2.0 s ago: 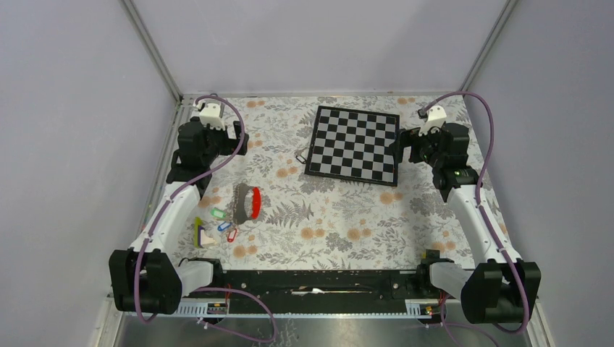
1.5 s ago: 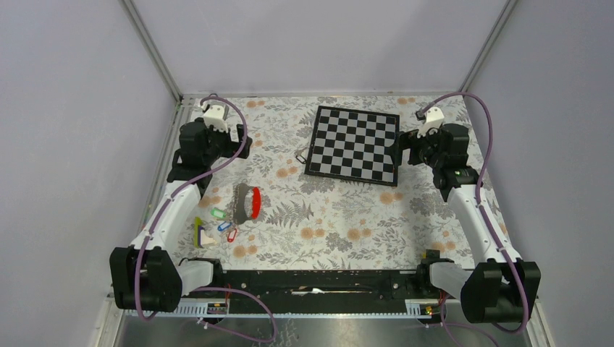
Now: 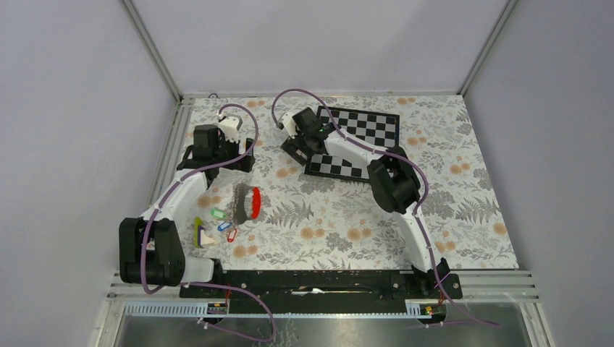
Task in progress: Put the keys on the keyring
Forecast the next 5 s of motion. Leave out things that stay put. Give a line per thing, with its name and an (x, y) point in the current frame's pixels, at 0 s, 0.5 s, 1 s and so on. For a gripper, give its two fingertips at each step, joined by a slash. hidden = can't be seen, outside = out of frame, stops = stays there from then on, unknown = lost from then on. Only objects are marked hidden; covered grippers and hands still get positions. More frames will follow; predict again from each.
robot's left gripper: (229, 154)/(254, 160) (233, 164)/(254, 172) (228, 186)/(246, 194) (229, 203)/(238, 208) (230, 208)/(238, 213) (232, 209)/(235, 210) (233, 205)/(233, 205) (231, 217)/(233, 218) (230, 208)/(237, 213) stops
robot's right gripper: (300, 159)/(314, 141) (307, 165)/(320, 147) (305, 167)/(318, 146) (320, 193)/(330, 171) (322, 199)/(332, 177) stops

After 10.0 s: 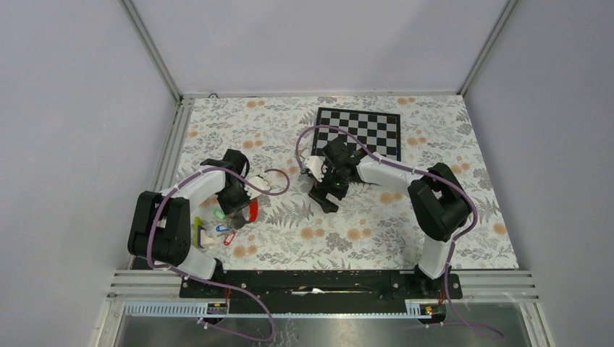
red-handled keyring with tagged keys: (240, 211) (239, 211) (240, 210) (253, 199) (295, 193) (326, 190) (331, 190) (331, 195) (332, 194) (334, 198) (327, 198)
robot's left gripper: (230, 213)/(231, 216) (230, 213)/(230, 214) (231, 213)/(231, 213) (258, 186)/(258, 186) (299, 176)/(299, 176) (326, 175)/(326, 175) (330, 183)/(330, 183) stops
robot's right gripper: (325, 211)/(334, 191) (326, 213)/(334, 192) (325, 212)/(333, 192) (332, 178)/(343, 160) (329, 180)/(334, 161) (333, 182)/(334, 169) (334, 183)/(334, 174) (333, 184)/(334, 178) (332, 185)/(332, 181) stops

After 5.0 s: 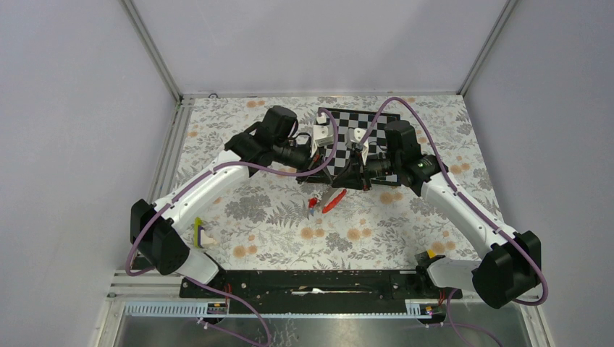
robot's left gripper: (333, 182)/(333, 182) (333, 183)/(333, 183) (327, 179)/(328, 183) (323, 184)/(324, 188) (327, 190)/(327, 193) (330, 189)/(330, 193) (331, 186)/(332, 190) stops

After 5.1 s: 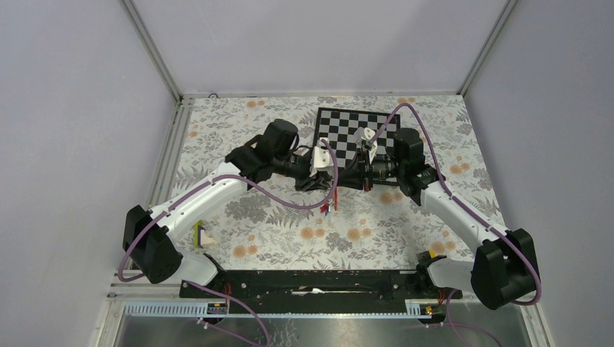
robot's left gripper: (331, 180)/(330, 188) (333, 180)/(334, 187) (333, 183)/(333, 183) (332, 183)/(333, 183) (332, 182)/(332, 182) (330, 185)/(330, 186) (331, 188)/(331, 188) (332, 188)/(332, 188) (331, 185)/(331, 188) (324, 170)/(323, 181) (329, 170)/(329, 175)

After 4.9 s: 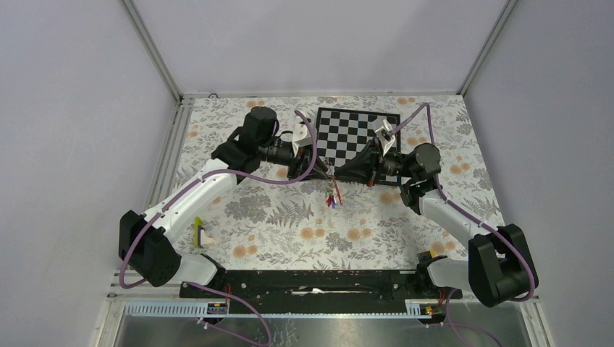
red-handled keyring with tagged keys: (333, 187) (334, 187) (333, 191) (333, 197) (333, 200) (333, 198) (336, 197) (334, 193) (337, 181) stops
robot's left gripper: (328, 170)/(328, 176) (331, 173)/(331, 175) (333, 176)/(333, 176) (328, 185)/(328, 185) (334, 186)/(334, 186) (333, 185)/(333, 185) (334, 184)/(334, 184) (328, 168)/(331, 178) (330, 162)/(332, 171) (334, 167)/(334, 170) (335, 171)/(335, 171)

